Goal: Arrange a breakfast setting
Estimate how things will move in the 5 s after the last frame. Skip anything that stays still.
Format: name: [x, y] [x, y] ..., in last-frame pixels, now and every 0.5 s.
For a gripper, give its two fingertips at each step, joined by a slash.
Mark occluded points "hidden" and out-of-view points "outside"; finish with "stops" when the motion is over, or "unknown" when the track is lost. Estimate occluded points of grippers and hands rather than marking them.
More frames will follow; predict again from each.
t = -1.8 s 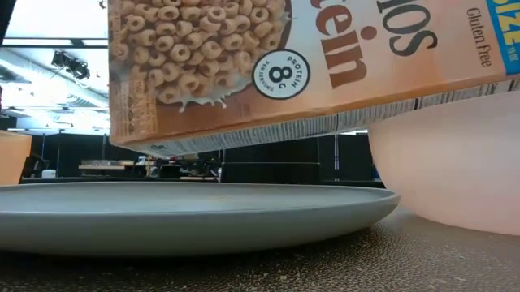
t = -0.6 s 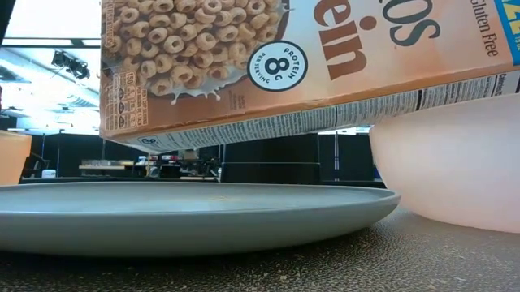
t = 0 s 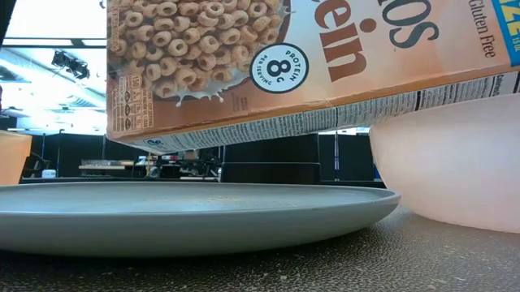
Cheerios Protein cereal box: [325, 18] [324, 22] [323, 28] [324, 37] [329, 50] [336, 59] [335, 52] [335, 47] stops
translucent pale pink bowl: [487, 162] [487, 162] [487, 162] [485, 161] [479, 156] [476, 151] stops
robot's left gripper: [160, 12]/outside [161, 13]/outside [170, 17]/outside outside outside outside outside [130, 58]/[117, 45] [144, 74]/[126, 59] [144, 88]/[121, 64] [169, 89]/[150, 71]

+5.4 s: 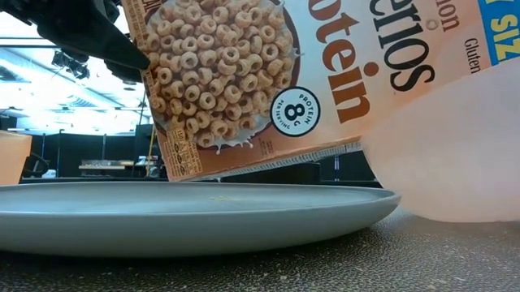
Cheerios Protein cereal box: [340, 43] [337, 46] [332, 32] [327, 18] [326, 7] [336, 2] [344, 2] [348, 3] [354, 1] [359, 0] [366, 2]
translucent pale pink bowl: [477, 148] [478, 150] [485, 155] [493, 159] stops
robot's left gripper: [172, 82]/[150, 64] [175, 80]/[157, 72] [178, 61]/[153, 42] [175, 36]/[155, 13] outside outside outside outside outside outside outside

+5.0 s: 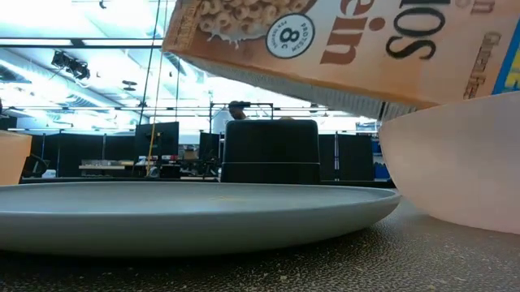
Cheerios Protein cereal box: [366, 2] [369, 2] [375, 0] [366, 6] [369, 8] [381, 0] stops

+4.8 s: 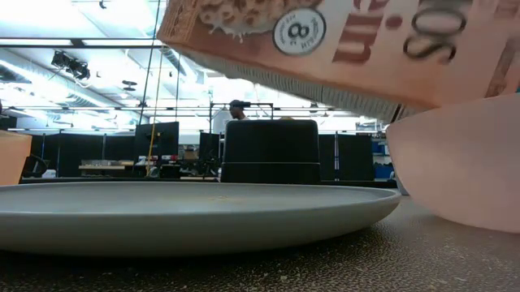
Cheerios Protein cereal box: [377, 0] [377, 0] [384, 0] [388, 0] [391, 0] [389, 0] [388, 0] [391, 0] [388, 0] [384, 0] [379, 0]

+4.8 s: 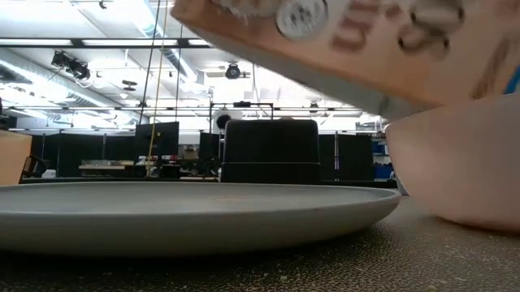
Cheerios Protein cereal box: [382, 0] [374, 0] [357, 0] [361, 0] [370, 0] [376, 0] [373, 3] [368, 9] [369, 18] [370, 25] [367, 25]
robot's left gripper: outside outside outside outside outside outside [173, 12]/outside [168, 55]/[154, 34] [157, 15]/outside outside outside

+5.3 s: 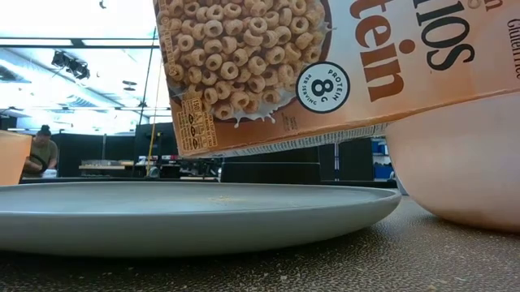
Cheerios Protein cereal box: [366, 25] [366, 25] [366, 25] [366, 26] [366, 26] [362, 21] [358, 15] [334, 10] [298, 5] [262, 0] [226, 11]
robot's left gripper: outside outside outside outside outside outside outside outside outside outside [192, 2]/[192, 2]

